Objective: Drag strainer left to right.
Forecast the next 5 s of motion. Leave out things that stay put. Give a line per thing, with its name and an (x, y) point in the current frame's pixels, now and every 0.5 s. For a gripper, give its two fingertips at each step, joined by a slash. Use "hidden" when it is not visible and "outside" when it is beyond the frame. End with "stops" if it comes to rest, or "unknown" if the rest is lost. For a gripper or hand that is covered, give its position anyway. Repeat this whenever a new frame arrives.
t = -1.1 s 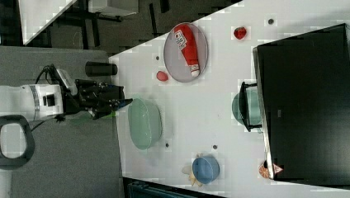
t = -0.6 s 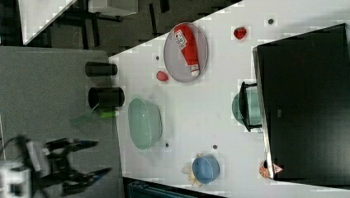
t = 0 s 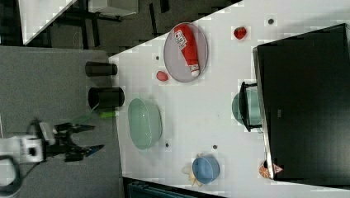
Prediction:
green oval strainer: (145, 123) (145, 123) (145, 123) (146, 123) (148, 123) (152, 123) (160, 121) (170, 119) (180, 117) (190, 116) (198, 117)
black robot gripper: (95, 127)/(104, 145) (112, 126)/(117, 145) (127, 122)/(130, 142) (139, 116)/(142, 137) (150, 111)/(153, 133) (154, 111)/(157, 133) (163, 109)/(166, 132) (175, 105)/(177, 129) (187, 102)/(188, 126) (198, 100)/(199, 126) (208, 100)/(208, 126)

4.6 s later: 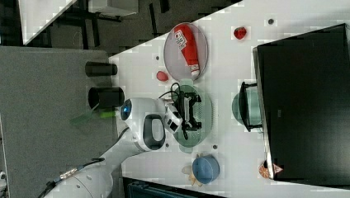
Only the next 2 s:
green oval strainer: (193, 116) (200, 117) (207, 118) stops
black robot gripper: (201, 100)/(201, 126) (210, 100)/(211, 126) (220, 99)/(221, 127) (202, 102)/(207, 128) (189, 103)/(196, 128)

